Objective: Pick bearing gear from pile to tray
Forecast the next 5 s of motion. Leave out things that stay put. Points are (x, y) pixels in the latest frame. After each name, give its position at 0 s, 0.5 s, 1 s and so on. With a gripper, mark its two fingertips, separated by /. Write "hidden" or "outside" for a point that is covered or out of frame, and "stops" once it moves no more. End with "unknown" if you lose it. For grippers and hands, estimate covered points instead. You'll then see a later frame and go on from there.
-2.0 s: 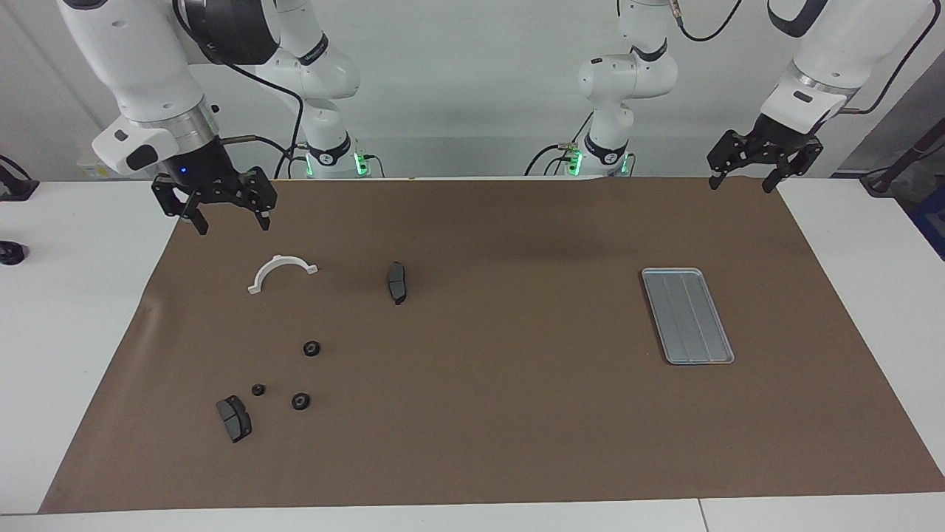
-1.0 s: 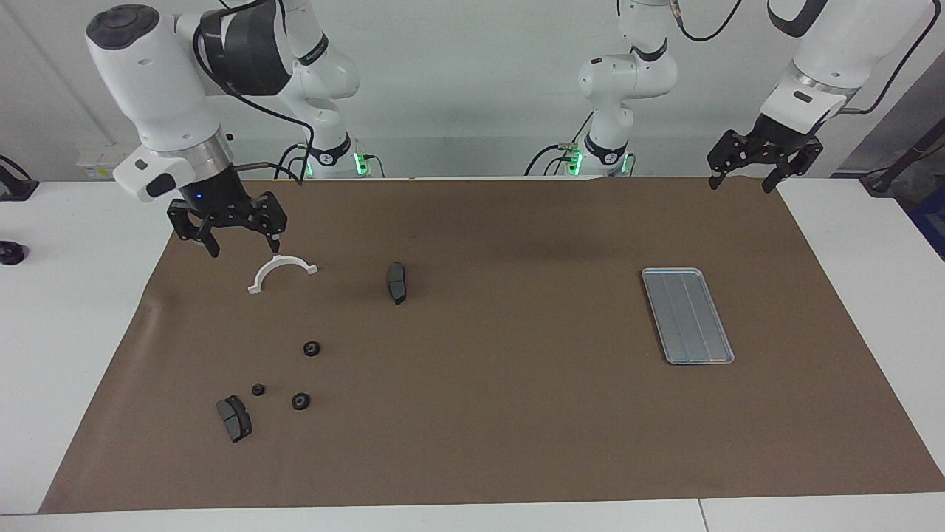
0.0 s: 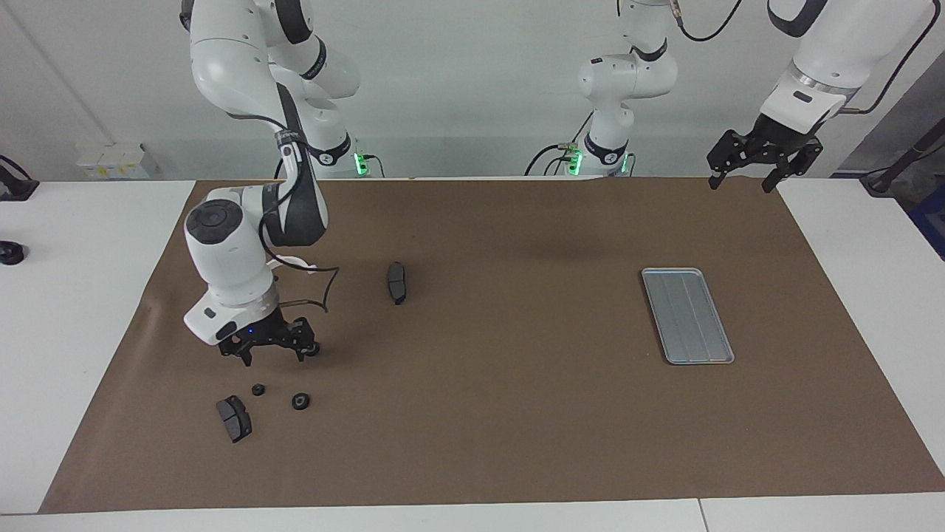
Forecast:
black bearing gear: (312, 349) hidden hidden hidden (312, 349) (312, 349) (312, 349) (312, 349) (315, 348) (337, 346) (400, 334)
robot's right gripper: (247, 360)/(295, 357) (271, 375)/(316, 374) (276, 366)/(315, 368) (284, 357)/(320, 361) (289, 355)/(320, 360) (295, 350)/(320, 355) (298, 348)/(318, 353) (301, 347)/(316, 351) (301, 346)/(316, 350) (321, 343)/(337, 345) (421, 344)/(438, 341)

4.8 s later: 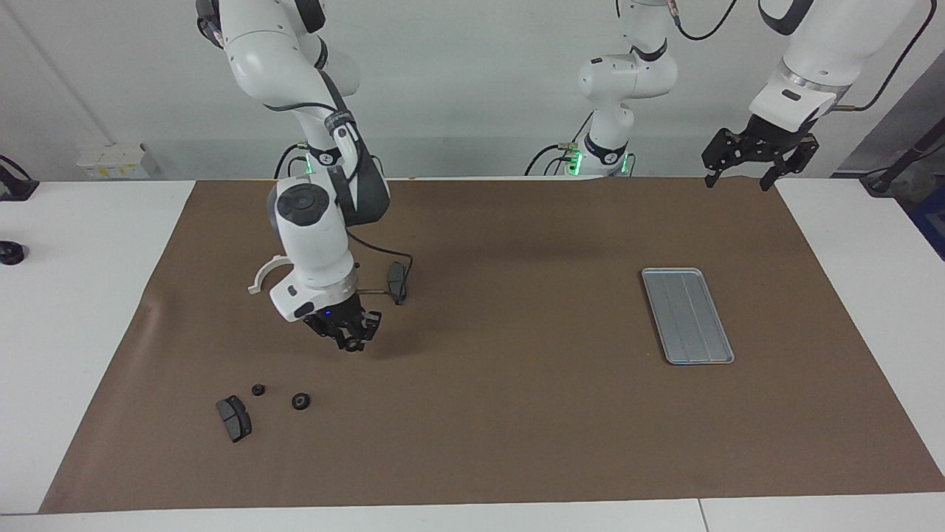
black bearing gear: (351, 344) (459, 323) (529, 321) (542, 339) (539, 347) (539, 347) (539, 347) (539, 347) (539, 347) (539, 347) (555, 345)
robot's left gripper: (713, 183)/(764, 185) (713, 183)/(764, 185) (713, 184)/(764, 186) (711, 200)/(762, 202) (693, 274)/(741, 272) (605, 320)/(648, 312) (547, 352)/(584, 339) (539, 357)/(569, 344) (533, 355)/(558, 344) (528, 351)/(548, 342) (537, 350)/(550, 345)
robot's right gripper: (367, 348)/(384, 348) (480, 325)/(496, 321) (532, 330)/(548, 324) (546, 330)/(578, 320) (449, 383)/(490, 378) (290, 413)/(328, 412) (275, 406)/(307, 405) (282, 400)/(310, 400) (287, 401)/(310, 401) stops

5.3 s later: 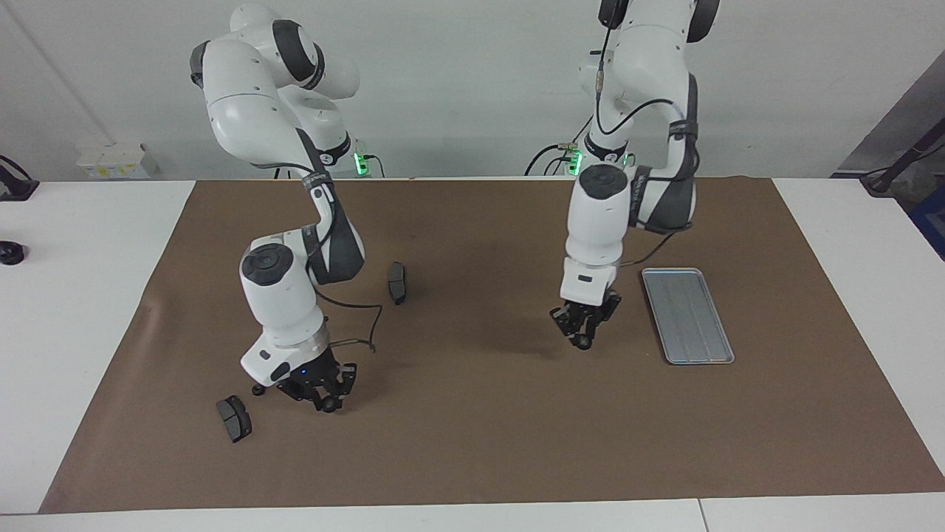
black bearing gear: (583, 341) (635, 319) (698, 297) (687, 296) (681, 299) (681, 300) (681, 300) (681, 300) (681, 300) (681, 300) hidden
black bearing gear: (329, 405) (371, 399) (526, 344) (552, 325) (555, 331) (555, 332) (555, 332) (555, 332) (555, 332) (557, 332) (631, 321)
robot's left gripper: (574, 343)/(588, 337) (693, 299)/(708, 296) (694, 296)/(708, 294) (674, 295)/(687, 293) (666, 294)/(698, 288) (652, 297)/(694, 293) (572, 328)/(612, 319) (544, 345)/(578, 331) (546, 341)/(568, 330) (553, 339)/(565, 333) (620, 327)/(634, 322)
robot's right gripper: (314, 406)/(331, 404) (432, 384)/(449, 380) (511, 352)/(526, 347) (550, 324)/(566, 318) (526, 336)/(562, 326) (413, 404)/(454, 398) (272, 421)/(314, 420) (228, 411)/(265, 413) (221, 401)/(254, 404) (229, 395)/(257, 398) (239, 390)/(264, 393)

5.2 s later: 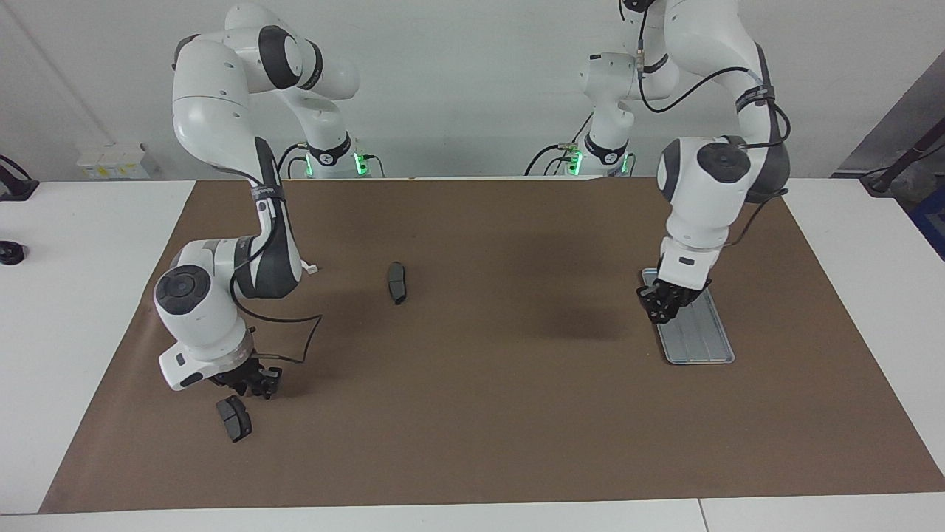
black bearing gear: (660, 316) (686, 310) (675, 311) stops
small black bearing gear: (258, 390) (258, 390) (258, 390) (258, 390) (279, 393) (366, 384) (483, 362) (550, 325) (563, 319) (570, 315) (570, 313)
robot's left gripper: (663, 319)/(678, 314) (685, 314)/(698, 310) (666, 314)/(683, 308) (665, 311)/(700, 300) (689, 297)/(729, 288) (688, 261)/(734, 254) (662, 227)/(714, 226) (660, 237)/(713, 237) (649, 271)/(699, 271) (603, 301)/(646, 298) (577, 310)/(607, 307)
robot's right gripper: (240, 390)/(264, 393) (244, 388)/(264, 391) (248, 386)/(262, 388) (251, 383)/(262, 385) (259, 385)/(270, 387) (349, 391)/(361, 390) (479, 364)/(491, 360) (547, 323)/(559, 319) (525, 334)/(562, 324) (433, 368)/(478, 364) (330, 343)/(379, 342)

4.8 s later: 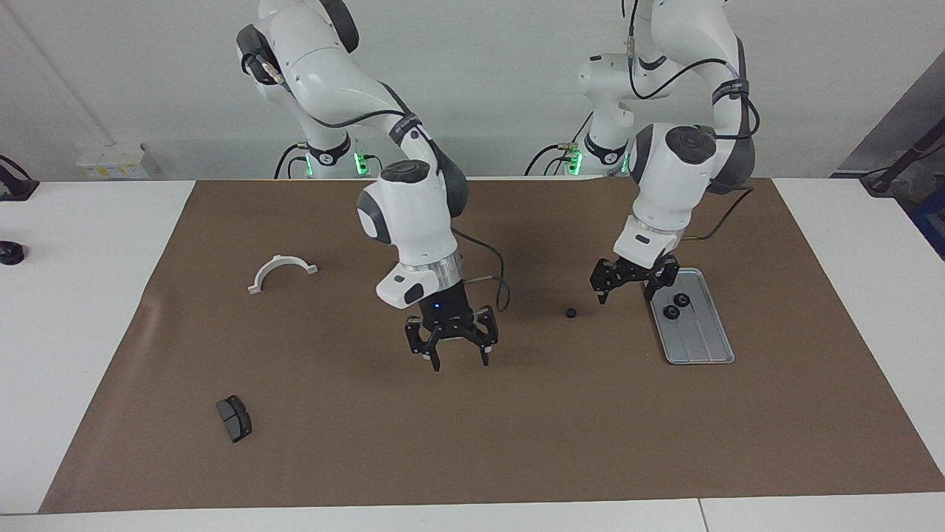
small black bearing gear: (570, 313) (570, 313) (570, 313) (570, 315) (612, 306) (698, 303) (698, 324) stops
robot's left gripper: (581, 304)/(621, 299) (569, 315)/(588, 312) (567, 317)/(583, 314) (570, 319)/(579, 317) (609, 309)/(619, 308) (707, 308)/(718, 307) (698, 325)/(708, 325) (691, 323)/(727, 324) (664, 280)/(709, 283) (649, 243)/(695, 244) (686, 198)/(738, 197)
robot's right gripper: (382, 361)/(428, 358) (287, 304)/(337, 308) (243, 235)/(294, 238) (198, 205)/(257, 208) (146, 194)/(202, 194) (208, 213)/(262, 214) (223, 213)/(275, 213) stops

